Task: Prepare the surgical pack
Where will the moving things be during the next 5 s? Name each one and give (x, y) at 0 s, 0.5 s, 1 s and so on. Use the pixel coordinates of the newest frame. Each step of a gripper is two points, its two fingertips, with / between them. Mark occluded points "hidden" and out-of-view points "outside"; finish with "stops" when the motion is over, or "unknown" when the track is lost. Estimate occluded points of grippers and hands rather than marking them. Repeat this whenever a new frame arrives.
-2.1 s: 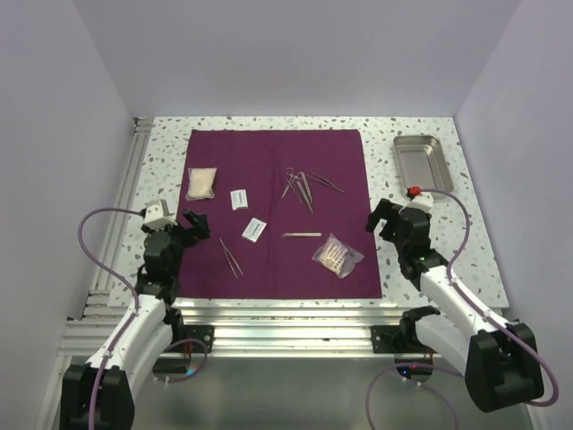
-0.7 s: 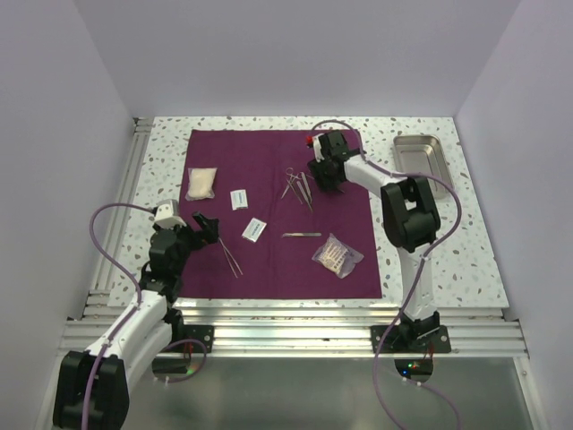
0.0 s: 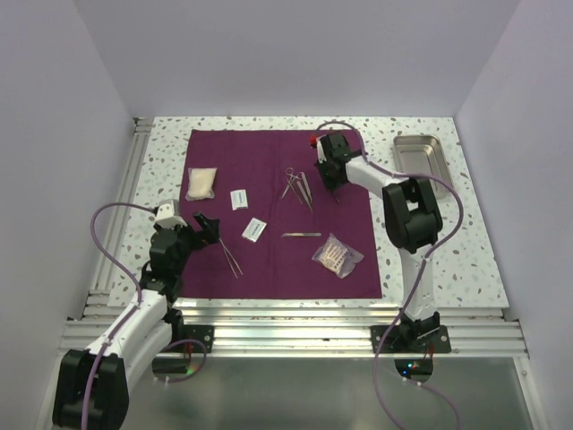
steel tray: (423, 167) (423, 167) (423, 167) (422, 167) (417, 170) (408, 175) (403, 177) (401, 178) (400, 181) (400, 185) (400, 186)
thin open tweezers: (329, 185) (369, 179) (408, 173) hidden hidden hidden (415, 185) (414, 185) (414, 189) stops
robot's left gripper: (191, 226)/(217, 220) (194, 226)/(219, 220) (202, 227)/(226, 222) stops
robot's right gripper: (330, 187)/(330, 187) (391, 167)/(392, 167) (413, 166)/(413, 166) (411, 169)/(411, 169) (398, 175)/(398, 175) (381, 187)/(384, 187) (384, 174)/(394, 176) (374, 171)/(387, 174) (374, 181)/(376, 182) (370, 194)/(377, 195) (345, 186)/(360, 183)

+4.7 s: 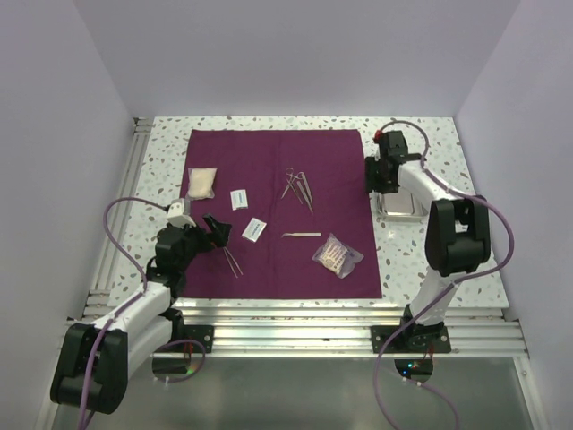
curved-tip tweezers: (302, 235) (302, 235) (302, 235) (302, 235) (304, 229) (330, 198) (358, 194) (381, 190) stops
robot's left gripper: (206, 230)/(230, 225) (206, 226)/(229, 222) (205, 225)/(229, 221) (205, 225)/(229, 221) (205, 225)/(229, 221) (205, 225)/(229, 221) (205, 225)/(229, 221) (206, 226)/(229, 222) (205, 226)/(229, 222) (185, 233)/(208, 220) (179, 240)/(200, 223)
robot's right gripper: (367, 191)/(380, 191) (317, 210)/(329, 202) (294, 238)/(303, 222) (295, 238)/(300, 227) (297, 232)/(297, 231) (338, 179)/(339, 178) (390, 169)/(391, 169) (385, 186)/(388, 186) (369, 178)/(381, 177) (261, 222)/(278, 214) (221, 258)/(237, 247)

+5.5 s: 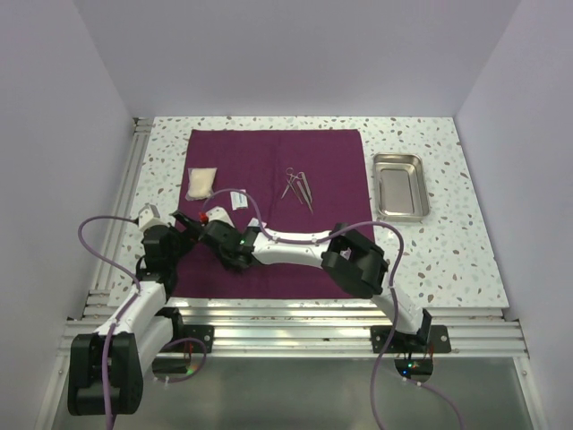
long open tweezers: (231, 258) hidden hidden (391, 189) stops
robot's left gripper: (179, 241)/(200, 224) (182, 240)/(202, 224) (185, 239)/(206, 224) (187, 239)/(208, 225) stops
robot's right gripper: (227, 259)/(235, 254) (236, 252)/(237, 251) (332, 172)/(333, 172) (389, 185)/(390, 186) (387, 188)/(393, 190) (336, 168)/(351, 167) (299, 201)/(310, 196) (305, 206)/(311, 203) (305, 203)/(305, 203) (319, 183)/(330, 180) (306, 214)/(315, 210)

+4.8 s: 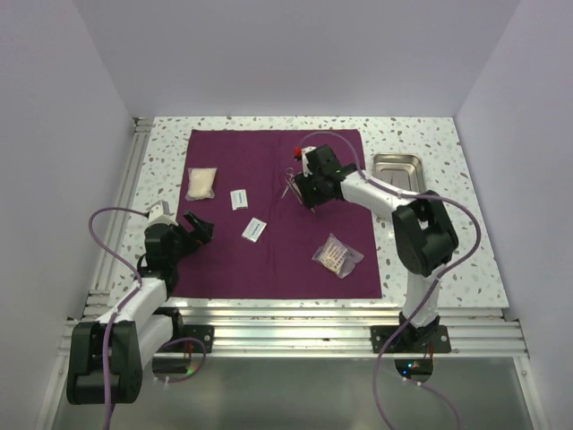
slim pointed steel instrument: (304, 197) (306, 197) (324, 180) (346, 159) hidden (403, 196) hidden hidden hidden (405, 193) (405, 193)
short steel tweezers: hidden hidden hidden (306, 187) (306, 187) (306, 187) (306, 187) (306, 187) (307, 187) (346, 169) (376, 178)
robot's left gripper: (190, 238)/(212, 225) (190, 238)/(212, 226) (190, 238)/(212, 226) (191, 238)/(213, 226) (193, 238)/(214, 226) (193, 238)/(214, 226) (207, 228)/(229, 219) (225, 207)/(247, 197) (231, 199)/(253, 191) (232, 201)/(255, 195) (234, 202)/(257, 195)
robot's right gripper: (306, 204)/(317, 199) (310, 211)/(311, 211) (315, 194)/(315, 194) (394, 182)/(394, 182) (406, 200)/(406, 200) (392, 199)/(403, 201) (321, 184)/(337, 179) (306, 197)/(320, 192) (307, 192)/(310, 191) (334, 181)/(336, 181) (396, 174)/(398, 175)

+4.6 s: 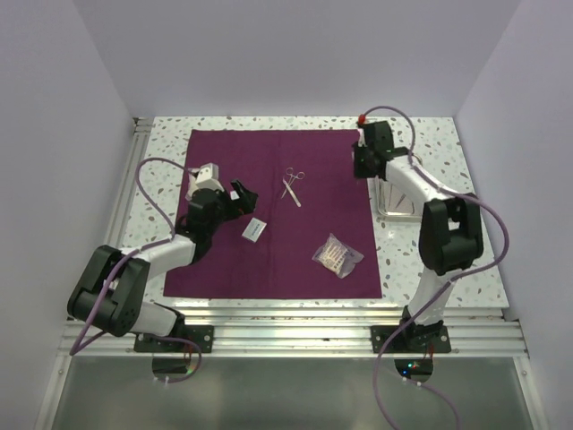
short steel tweezers: (356, 164) (382, 181) hidden hidden hidden (394, 190) stops
flat scalpel handle: (292, 193) (292, 193) (292, 193) (292, 193) (292, 193) (292, 193) (294, 194) (376, 157) (387, 176) (389, 191) (385, 192)
robot's left gripper: (233, 201)/(256, 195) (234, 202)/(257, 195) (234, 202)/(257, 195) (234, 202)/(257, 196) (235, 202)/(259, 196) (235, 200)/(259, 195) (235, 200)/(259, 195) (240, 200)/(264, 196) (250, 201)/(274, 198) (253, 201)/(276, 199) (259, 201)/(282, 201)
robot's right gripper: (355, 173)/(357, 173) (394, 183)/(396, 183) (386, 189)/(400, 191) (315, 178)/(330, 172) (284, 197)/(297, 188) (286, 195)/(291, 191) (291, 195)/(293, 194) (379, 161)/(381, 162) (394, 187)/(396, 187) (375, 179)/(389, 181) (326, 170)/(340, 170)

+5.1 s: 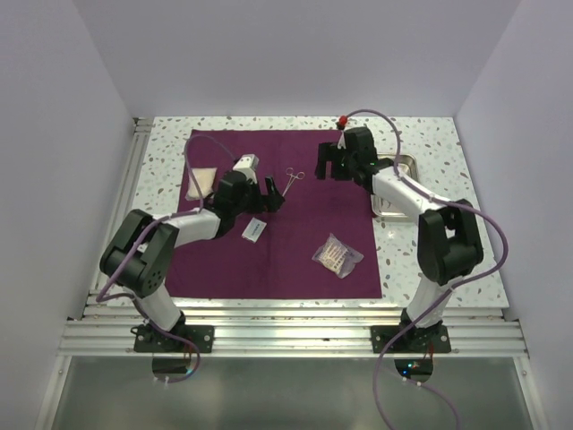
ring-handled forceps: (292, 182) (292, 182) (292, 182) (292, 182) (292, 182) (297, 188) (305, 203) (312, 209) stops
robot's left gripper: (260, 199)/(283, 199) (264, 190)/(286, 191) (277, 198)/(287, 201) (277, 196)/(285, 198) (281, 195)/(284, 196) (287, 202)/(287, 202) (291, 219)/(291, 219) (297, 220)/(297, 220) (299, 218)/(299, 218) (299, 218)/(300, 218) (294, 220)/(306, 225)
robot's right gripper: (316, 171)/(341, 171) (308, 168)/(331, 171) (332, 172)/(354, 177) (336, 182)/(358, 187) (338, 182)/(359, 187) (333, 183)/(354, 188) (320, 187)/(341, 193) (314, 199)/(334, 206) (315, 200)/(334, 207) (313, 201)/(334, 214) (319, 200)/(340, 215)

